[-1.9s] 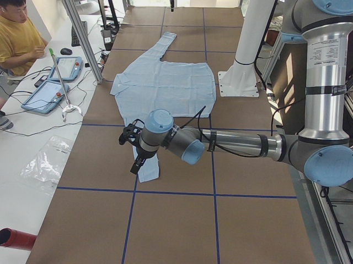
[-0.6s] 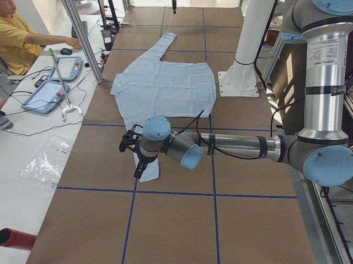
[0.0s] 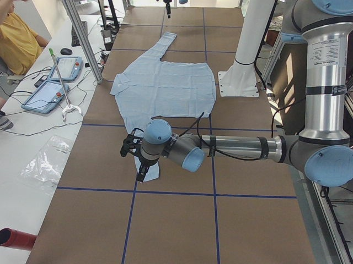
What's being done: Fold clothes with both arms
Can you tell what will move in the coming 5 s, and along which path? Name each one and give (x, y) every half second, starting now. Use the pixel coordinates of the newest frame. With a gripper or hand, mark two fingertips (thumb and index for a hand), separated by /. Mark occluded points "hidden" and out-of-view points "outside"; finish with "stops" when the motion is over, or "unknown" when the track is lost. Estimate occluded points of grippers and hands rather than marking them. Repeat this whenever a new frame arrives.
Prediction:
robot's left gripper: (141, 177)/(148, 160) (141, 179)/(148, 161) (141, 178)/(148, 161) (141, 178)/(148, 160) (141, 177)/(148, 160) (141, 177)/(148, 159) (141, 176)/(148, 159) (142, 174)/(149, 156) (141, 168)/(149, 150) (142, 162)/(151, 145) (143, 161)/(152, 144)
robot's right gripper: (170, 18)/(169, 15) (164, 30)/(162, 25) (166, 33)/(164, 28) (167, 33)/(166, 29) (167, 33)/(166, 30) (166, 32)/(166, 32) (166, 32)/(166, 32) (162, 38)/(162, 38) (152, 57)/(152, 57) (141, 70)/(141, 70) (141, 76)/(141, 76)

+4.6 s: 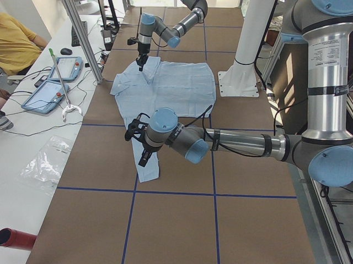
robot's left gripper: (143, 162)/(151, 145) (143, 161)/(152, 144) (141, 160)/(150, 143) (139, 165)/(146, 148) (134, 168)/(138, 150) (137, 173)/(142, 157) (148, 176)/(152, 160) (153, 174)/(155, 159) (155, 179)/(157, 163) (157, 182)/(158, 167) (157, 181)/(158, 169)
robot's right gripper: (141, 71)/(141, 71) (141, 77)/(141, 77) (141, 79)/(141, 79) (140, 82)/(143, 80) (140, 81)/(146, 79) (145, 79)/(150, 77) (148, 77)/(153, 75) (149, 77)/(154, 74) (150, 75)/(155, 73) (153, 62)/(158, 60) (154, 55)/(159, 53)

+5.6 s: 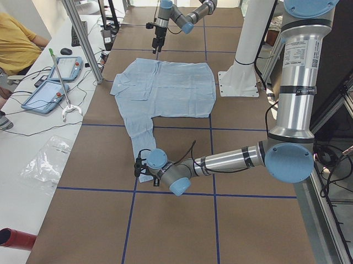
light blue shirt: (161, 97) (161, 97) (161, 97) (161, 97) (162, 95) (162, 93) (163, 91) stops
robot's left gripper: (157, 181)/(158, 170) (157, 180)/(158, 170) (158, 179)/(159, 170) (159, 173)/(159, 173) (147, 139)/(147, 139) (140, 86)/(140, 86) (147, 63)/(147, 63) (153, 59)/(153, 59) (155, 61)/(153, 52) (160, 68)/(157, 56) (164, 79)/(164, 67)
robot's right gripper: (154, 54)/(159, 52) (154, 54)/(159, 53) (154, 54)/(159, 53) (154, 54)/(159, 52) (154, 52)/(159, 51) (153, 40)/(158, 39) (153, 35)/(158, 33) (153, 33)/(158, 32) (153, 34)/(158, 32) (164, 48)/(168, 45) (185, 60)/(189, 56)

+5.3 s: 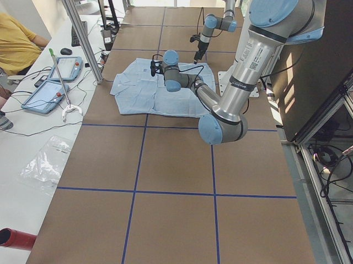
robot's left gripper: (165, 83)/(165, 72) (166, 85)/(165, 73) (166, 85)/(165, 73) (166, 85)/(165, 73) (166, 85)/(165, 73) (167, 86)/(165, 74) (179, 96)/(177, 85) (195, 103)/(192, 93) (203, 111)/(200, 102) (208, 113)/(204, 105) (208, 113)/(205, 107)
robot's right gripper: (195, 64)/(199, 60) (201, 65)/(205, 61) (202, 66)/(205, 63) (203, 66)/(206, 63) (205, 64)/(206, 64) (206, 63)/(206, 63) (207, 59)/(207, 59) stops

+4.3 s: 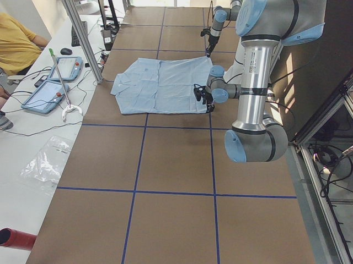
light blue shirt: (164, 87) (164, 87) (164, 87) (164, 87) (165, 86) (167, 86) (163, 86) (159, 86) (155, 86) (152, 86) (149, 86)
person's right hand: outside outside (17, 67)/(20, 70) (17, 68)/(20, 71) (17, 69)/(20, 72) (17, 70)/(20, 74) (18, 72)/(22, 75) (19, 73)/(23, 76) stops
robot's left gripper: (207, 113)/(203, 104) (208, 113)/(205, 106) (208, 113)/(205, 107) (207, 112)/(206, 109) (208, 110)/(208, 110) (212, 106)/(212, 106) (210, 98)/(210, 98) (192, 90)/(192, 90) (171, 83)/(171, 83) (157, 85)/(157, 85) (142, 94)/(142, 94)
robot's right gripper: (208, 57)/(208, 57) (208, 57)/(208, 57) (208, 57)/(208, 57) (208, 57)/(208, 57) (208, 57)/(208, 57) (209, 54)/(209, 54) (205, 49)/(205, 49) (195, 44)/(195, 44) (180, 41)/(180, 41) (167, 42)/(167, 42) (156, 45)/(156, 45)

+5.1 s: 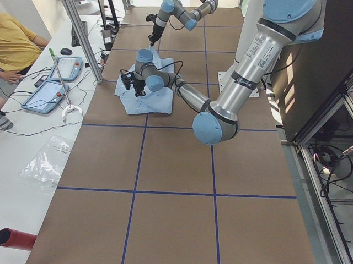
robot's left gripper: (138, 96)/(138, 96) (130, 103)/(130, 103) (127, 107)/(127, 107) stops
robot's right gripper: (152, 46)/(152, 46) (144, 51)/(144, 51) (143, 52)/(143, 52) (143, 53)/(143, 53) (139, 55)/(144, 53) (148, 51)/(155, 49) (161, 54)/(168, 51) (167, 59)/(174, 56) (169, 62)/(175, 59) (169, 62)/(174, 60) (172, 61)/(172, 61)

